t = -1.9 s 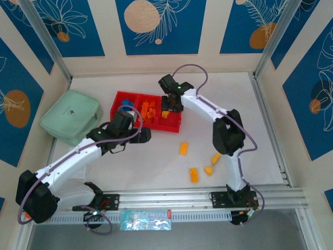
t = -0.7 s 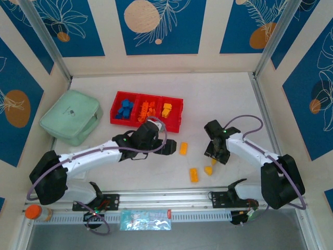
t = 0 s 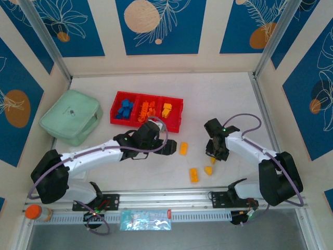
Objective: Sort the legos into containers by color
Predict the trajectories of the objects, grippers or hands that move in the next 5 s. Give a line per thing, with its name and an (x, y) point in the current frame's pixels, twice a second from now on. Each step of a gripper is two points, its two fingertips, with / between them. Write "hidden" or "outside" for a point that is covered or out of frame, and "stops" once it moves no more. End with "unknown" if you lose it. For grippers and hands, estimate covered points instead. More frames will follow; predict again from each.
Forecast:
yellow curved lego brick: (214, 157) (191, 131) (175, 116) (173, 114) (174, 115) (174, 115) (174, 114) (174, 114) (174, 114) hidden hidden
robot's left gripper: (157, 143)/(174, 146) (149, 138)/(166, 140) (133, 133)/(151, 132) (132, 134)/(149, 133) (133, 135)/(150, 133) (139, 140)/(156, 139) (144, 144)/(160, 143) (143, 144)/(159, 144) (142, 144)/(159, 144) (133, 139)/(150, 138) (129, 136)/(146, 134)
robot's right gripper: (213, 155)/(216, 157) (191, 127)/(194, 127) (170, 111)/(173, 111) (170, 109)/(175, 109) (167, 104)/(174, 105) (177, 128)/(187, 128) (180, 148)/(192, 149) (179, 150)/(189, 150) (182, 149)/(187, 149) (169, 126)/(174, 124) (164, 118)/(168, 116)

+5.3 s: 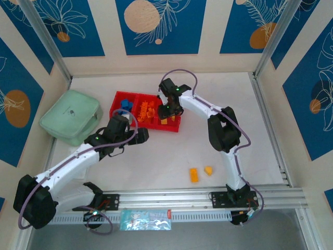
small yellow lego brick: (208, 170) (208, 170) (208, 170) (208, 170) (208, 170) (207, 170) (194, 145) (172, 117) (172, 119) (172, 121) (172, 123)
robot's left gripper: (128, 136)/(145, 133) (130, 135)/(146, 132) (139, 139)/(155, 138) (151, 148)/(168, 151) (153, 147)/(170, 150) (153, 146)/(170, 149) (148, 139)/(166, 142) (133, 131)/(151, 130) (132, 131)/(149, 130) (136, 137)/(153, 137) (142, 145)/(159, 146)
robot's right gripper: (163, 117)/(169, 114) (163, 112)/(172, 109) (182, 133)/(195, 131) (202, 157)/(219, 159) (203, 167)/(215, 169) (205, 167)/(210, 168) (192, 141)/(197, 142) (170, 113)/(175, 113) (165, 110)/(174, 109) (178, 129)/(190, 127) (185, 170)/(200, 166)

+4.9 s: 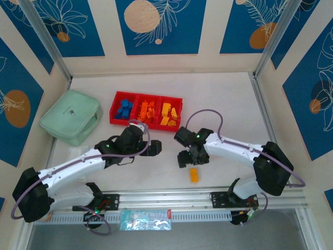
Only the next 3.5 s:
yellow rectangular lego brick: (194, 175) (188, 167) (183, 158) (177, 142) (172, 123) (170, 116) stops
robot's left gripper: (142, 145)/(159, 146) (142, 147)/(159, 147) (141, 147)/(158, 147) (129, 138)/(147, 137) (124, 135)/(142, 133) (90, 125)/(109, 120) (96, 125)/(114, 125) (97, 120)/(115, 120)
robot's right gripper: (185, 164)/(200, 161) (187, 175)/(199, 173) (183, 164)/(189, 163) (168, 118)/(174, 117) (165, 107)/(176, 106) (217, 107)/(236, 113) (217, 118)/(234, 121) (211, 117)/(227, 117)

